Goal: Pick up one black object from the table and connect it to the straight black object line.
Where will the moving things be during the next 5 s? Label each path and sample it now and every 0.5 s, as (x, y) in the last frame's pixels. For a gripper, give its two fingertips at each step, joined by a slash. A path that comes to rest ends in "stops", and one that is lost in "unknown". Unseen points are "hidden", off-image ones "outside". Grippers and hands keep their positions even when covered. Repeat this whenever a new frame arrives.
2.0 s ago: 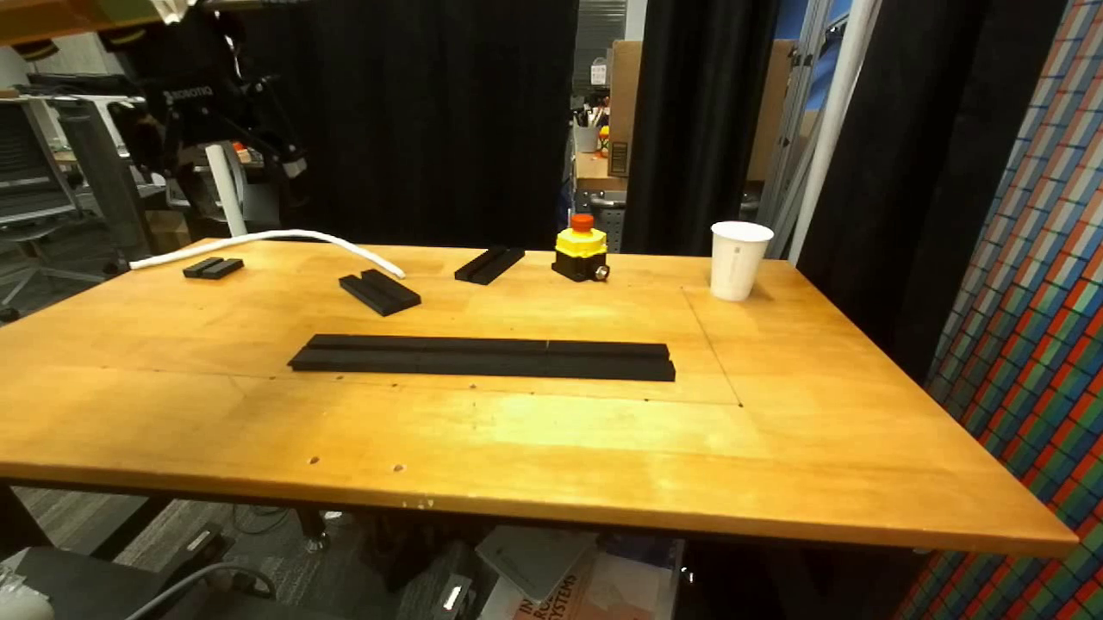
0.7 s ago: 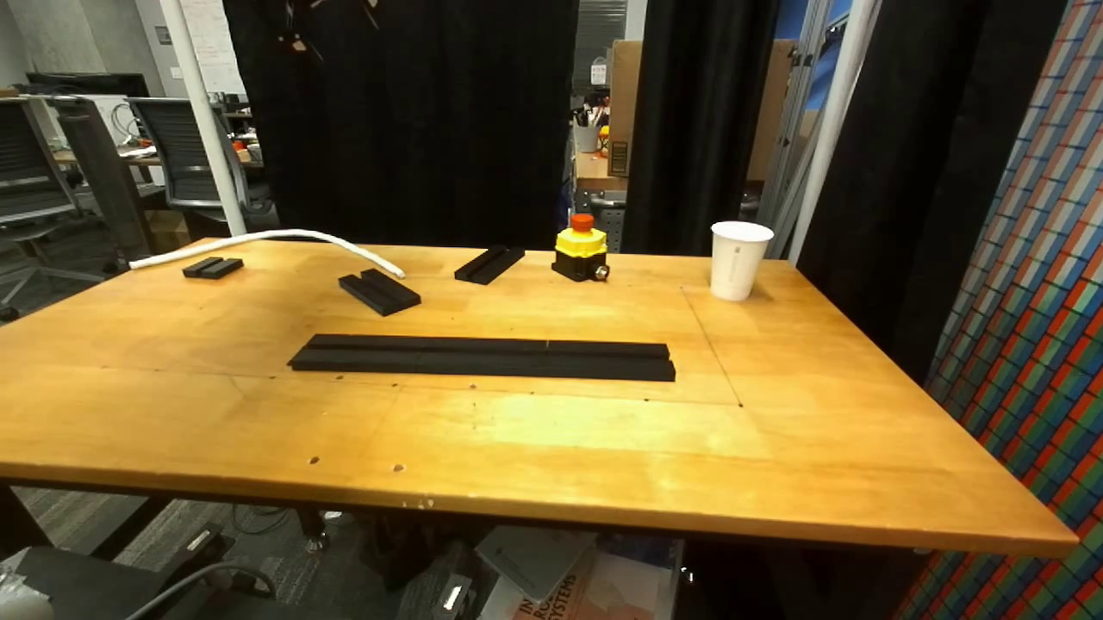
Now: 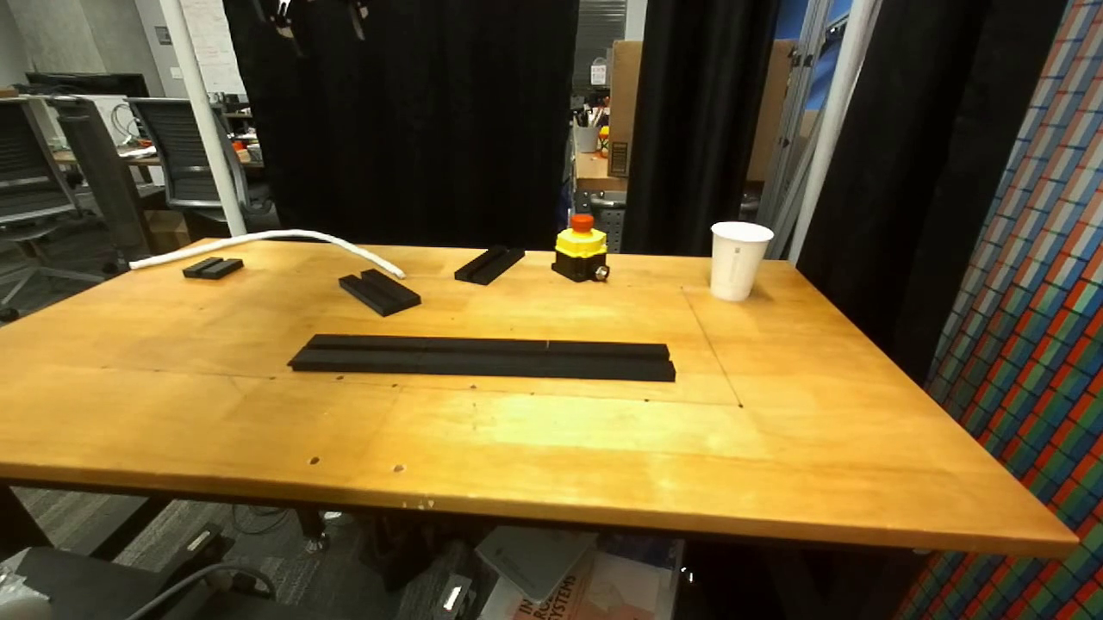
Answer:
gripper: (365, 37)/(310, 54) (393, 55)/(340, 74) (386, 124)/(329, 141) (368, 163)/(313, 181) (360, 202)/(302, 224) (368, 216)/(312, 241) (376, 230)/(322, 255) (378, 257)/(324, 282) (395, 270)/(343, 293) (405, 275)/(355, 297) (408, 283)/(361, 304)

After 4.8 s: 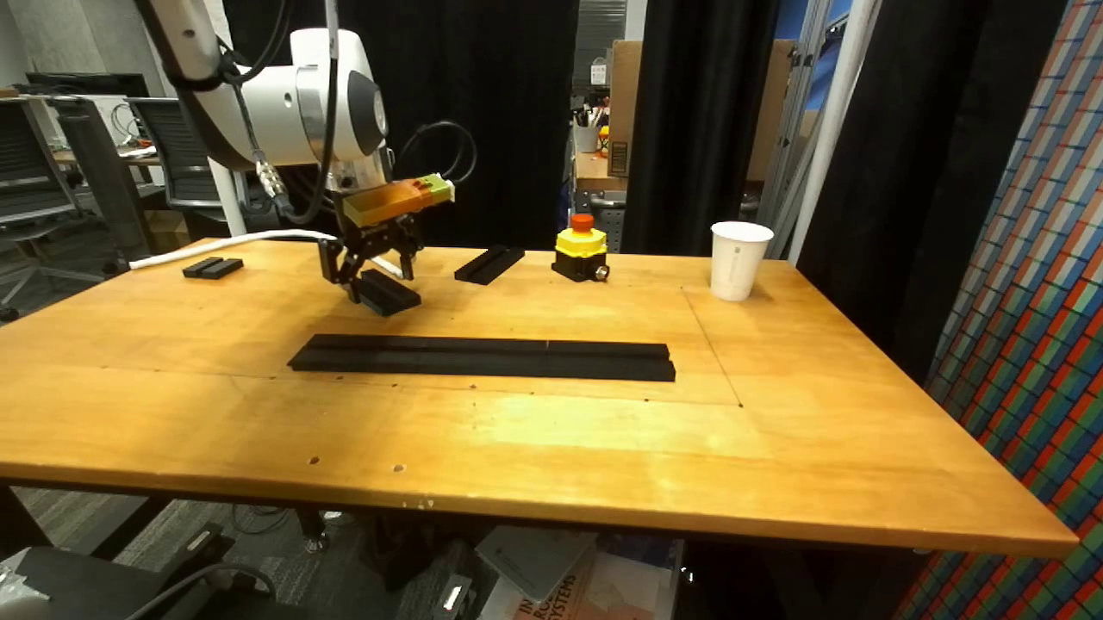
short black track piece: (379, 291) (379, 291) (381, 291) (365, 288) (323, 279) (284, 271) (260, 267) (218, 270) (184, 289) (200, 313) (221, 322)
gripper: (407, 279)/(359, 301) (409, 287)/(361, 308) (404, 291)/(368, 307) (390, 288)/(355, 304) (339, 278)/(304, 294) (317, 269)/(282, 286) (297, 262)/(263, 281) (260, 262)/(224, 285) (227, 281)/(188, 308) (245, 303)/(204, 331) (262, 312)/(222, 341)

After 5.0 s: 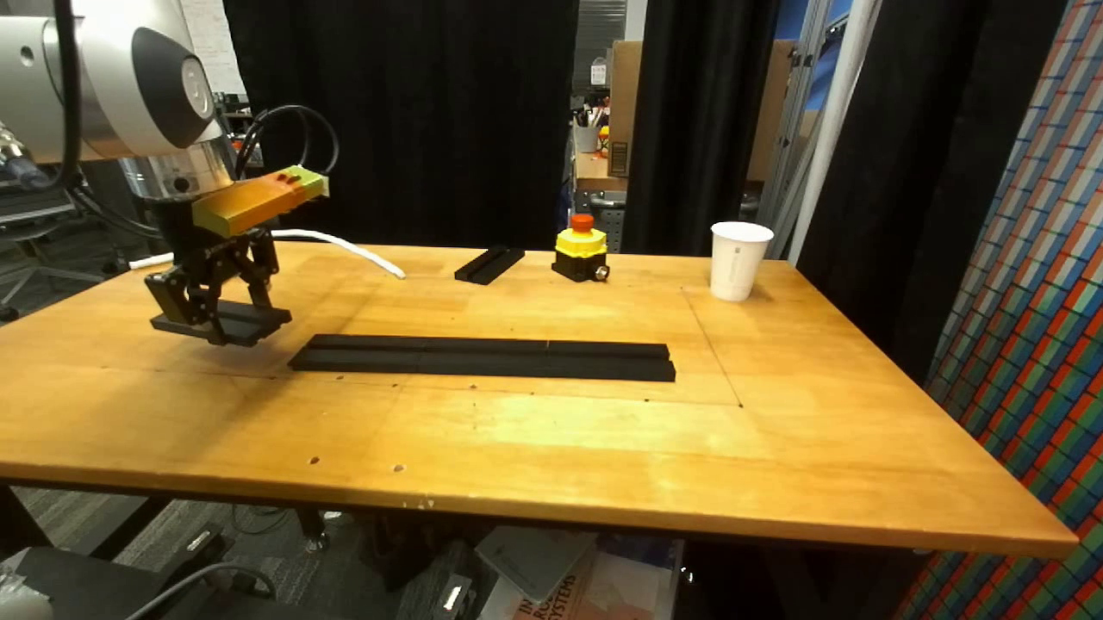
short black track piece: (221, 322) (228, 332) (239, 340) (250, 344) (252, 344) (253, 344) (256, 344) (260, 343) (254, 340) (252, 335) (252, 318)
gripper: (262, 312)/(222, 341) (268, 321)/(230, 352) (281, 332)/(244, 363) (291, 332)/(260, 363) (289, 333)/(259, 364) (288, 333)/(257, 364) (297, 329)/(266, 359) (298, 331)/(267, 360) (292, 329)/(259, 357) (290, 326)/(257, 354) (291, 304)/(260, 332)

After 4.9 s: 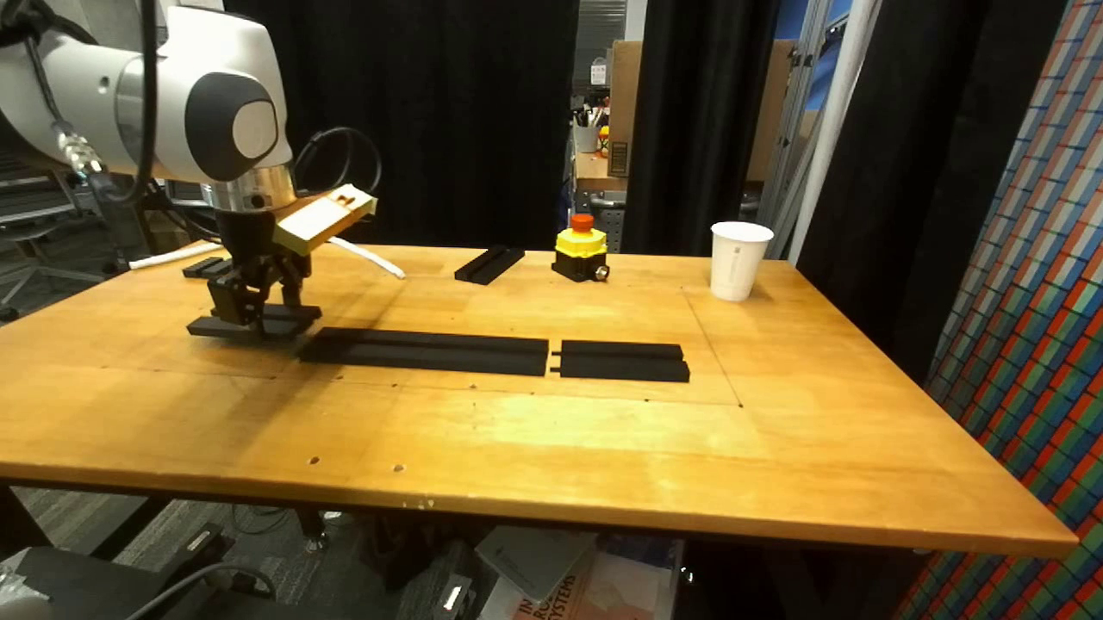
gripper: (291, 312)/(260, 339) (281, 302)/(250, 329) (274, 312)/(240, 339) (286, 319)/(252, 345) (291, 321)/(258, 347) (290, 325)/(256, 352) (293, 333)/(261, 360) (298, 335)/(267, 362) (299, 330)/(269, 356) stops

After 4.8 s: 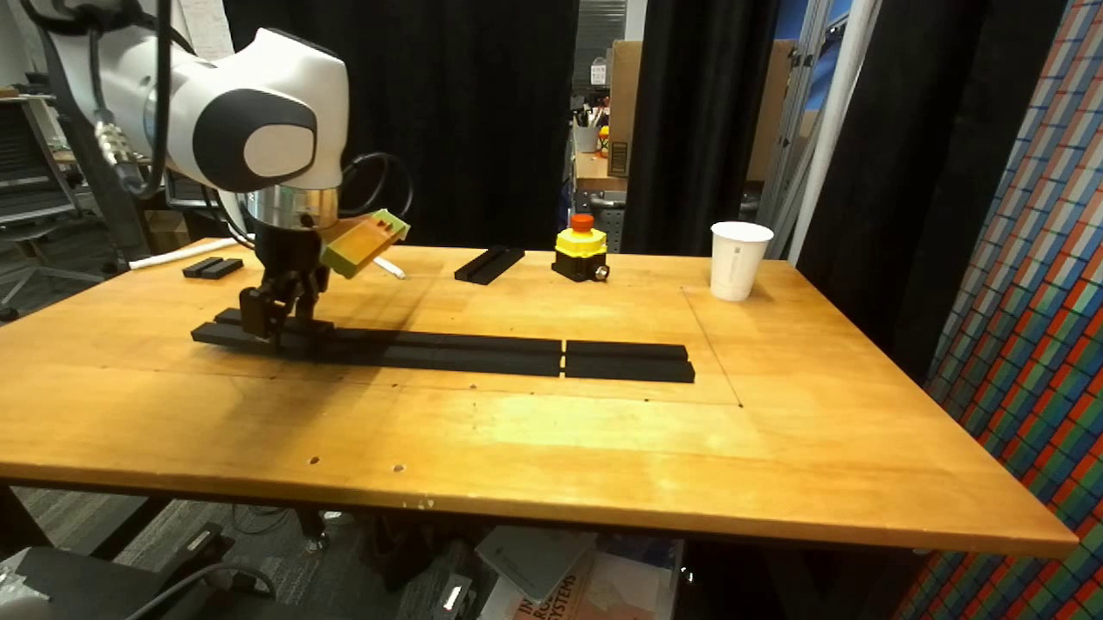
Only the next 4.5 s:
gripper: (302, 326)/(272, 353) (306, 328)/(277, 355) (311, 333)/(282, 359) (312, 332)/(283, 358) (318, 327)/(290, 353) (332, 314)/(295, 347) (357, 203)/(315, 231) (366, 32)/(306, 60) outside outside

